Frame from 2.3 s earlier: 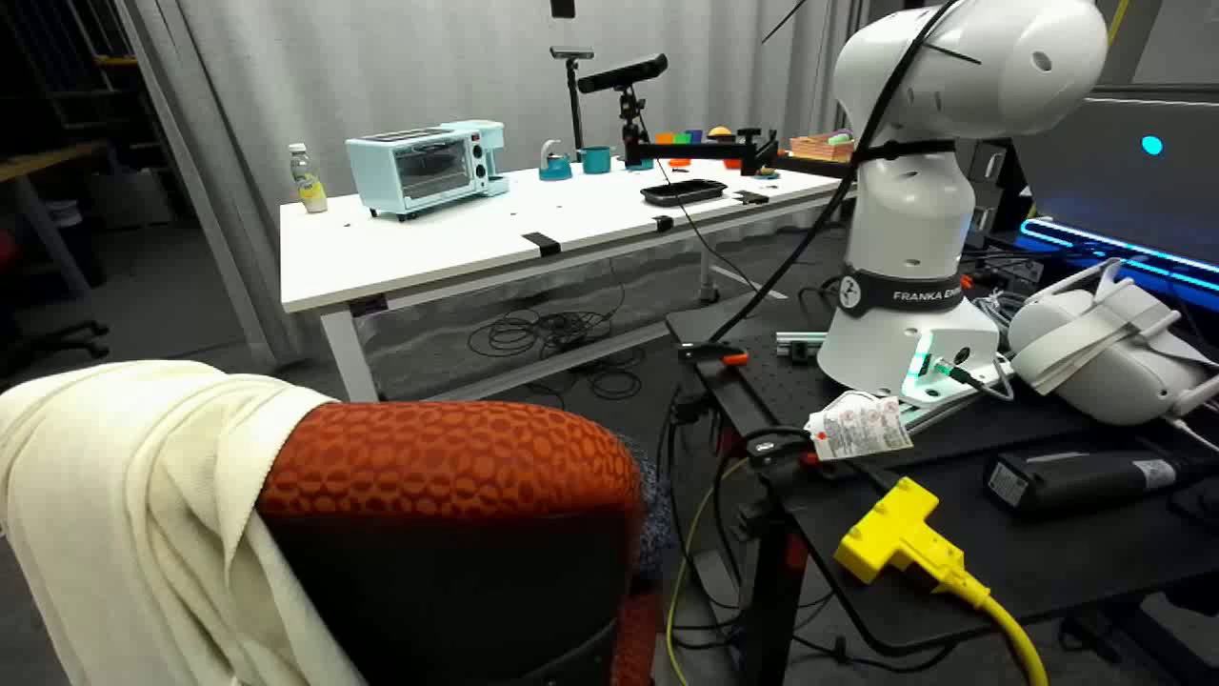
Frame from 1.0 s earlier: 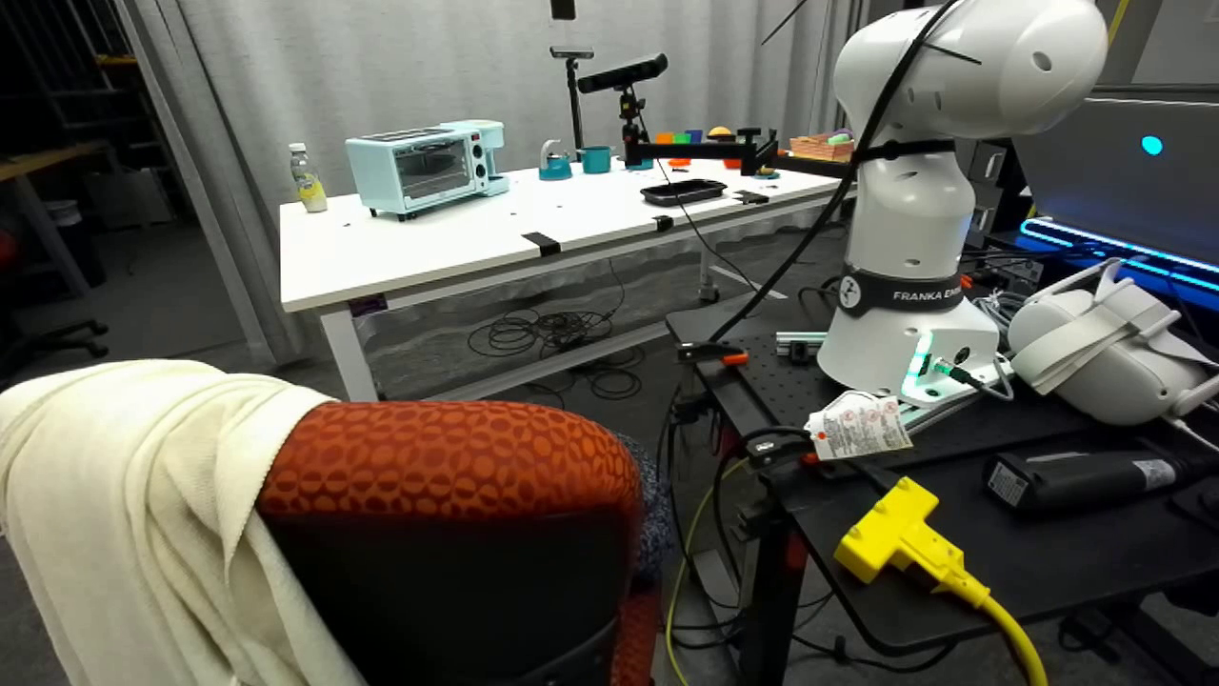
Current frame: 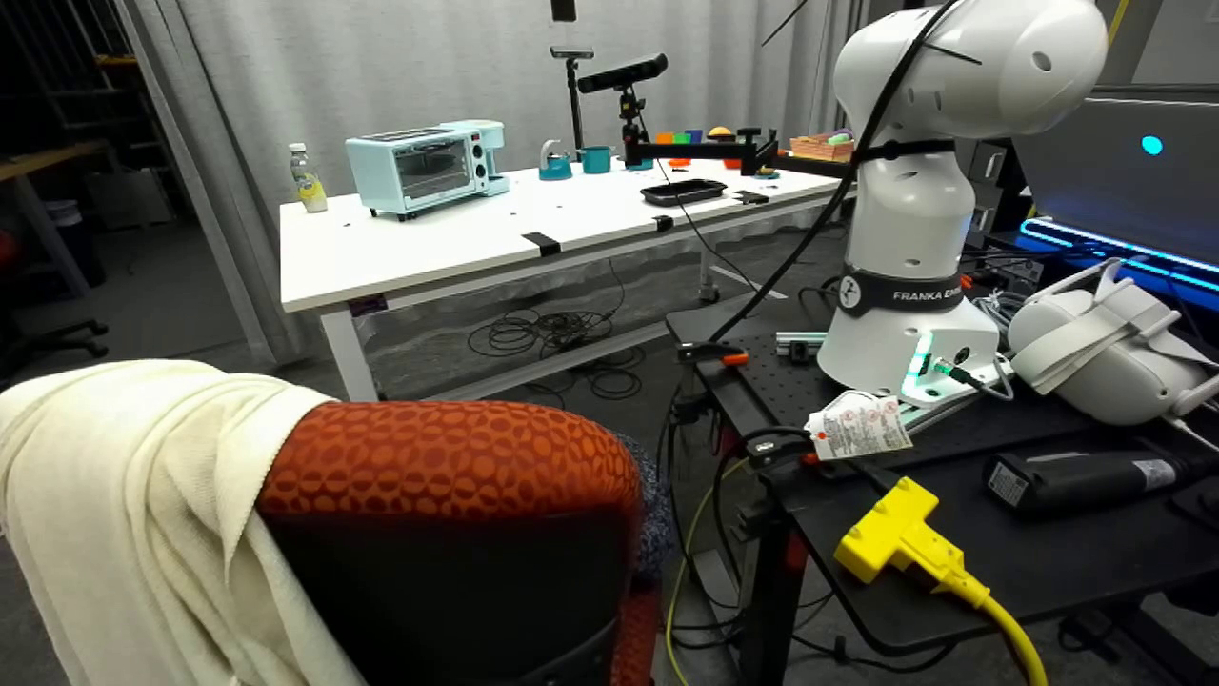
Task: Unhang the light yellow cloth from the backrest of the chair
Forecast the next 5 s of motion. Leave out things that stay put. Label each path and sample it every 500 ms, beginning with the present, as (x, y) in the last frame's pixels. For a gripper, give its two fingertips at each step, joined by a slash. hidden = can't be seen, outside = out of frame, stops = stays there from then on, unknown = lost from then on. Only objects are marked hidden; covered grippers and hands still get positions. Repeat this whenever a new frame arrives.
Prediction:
gripper: (565, 18)/outside (565, 22)/outside (564, 24)/outside (563, 24)/outside (506, 10)/outside (357, 22)/outside (345, 30)/outside (301, 148)/(284, 133) (274, 266)/(227, 280) (250, 340)/(184, 369) (258, 366)/(193, 401)

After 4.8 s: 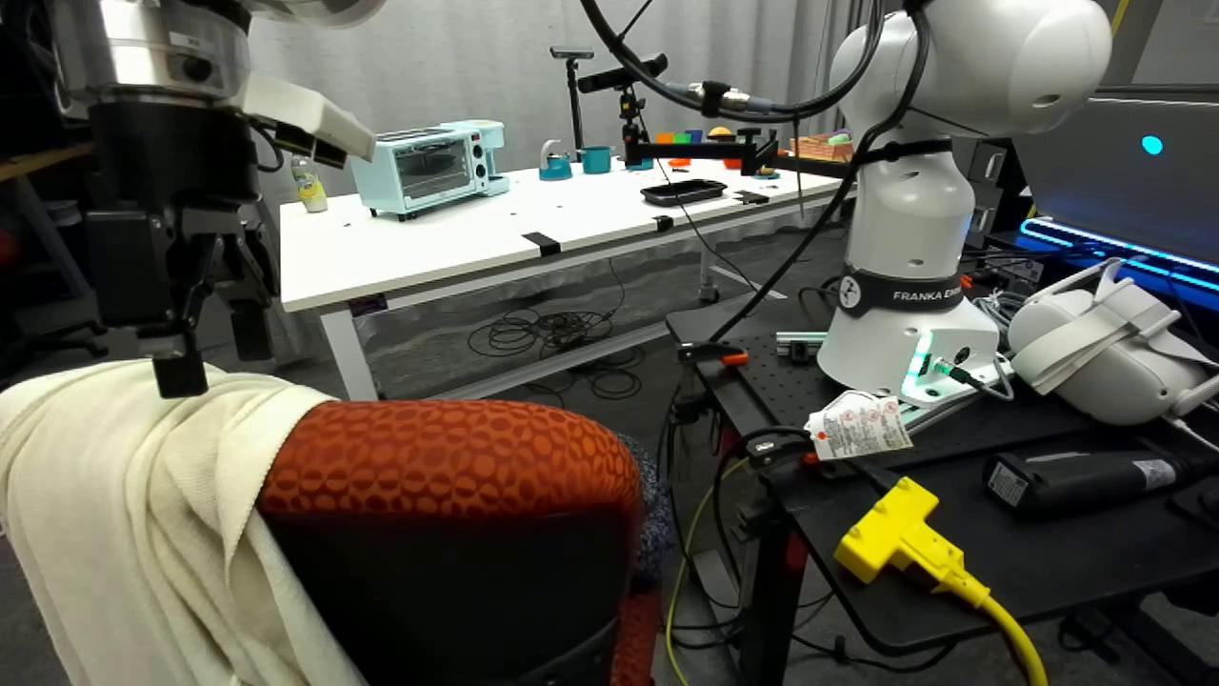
light yellow cloth: (156, 524) (156, 524) (156, 524) (157, 499) (133, 410) (123, 345) (120, 313) (152, 262) (196, 235) (274, 220) (391, 217)
gripper: (256, 360)/(192, 394) (249, 377)/(190, 411) (211, 385)/(185, 398) (153, 334)/(146, 336) outside outside outside outside outside outside outside

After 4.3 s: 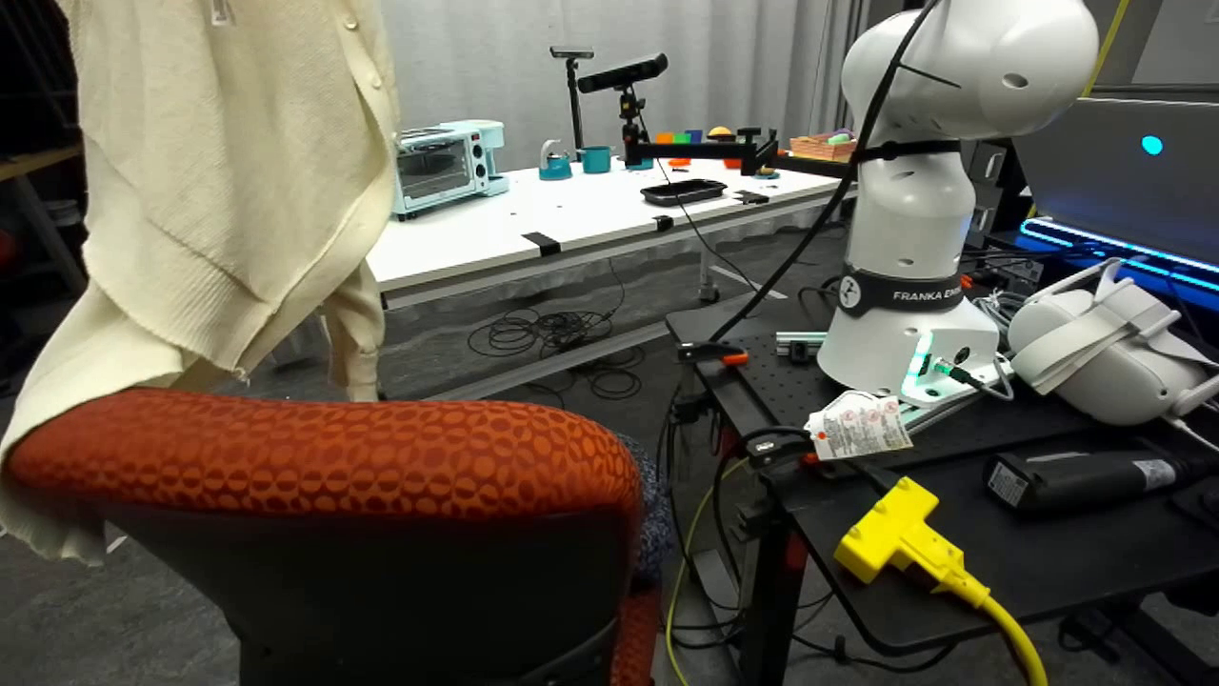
light yellow cloth: (219, 221) (336, 218) (453, 216) (561, 222) (381, 238) (372, 292) hidden hidden hidden hidden hidden
gripper: outside outside outside outside outside (313, 71)/(310, 70) (415, 154)/(413, 154) (436, 168)/(431, 169) (414, 154)/(403, 155) (356, 151)/(347, 159) (344, 153)/(334, 162)

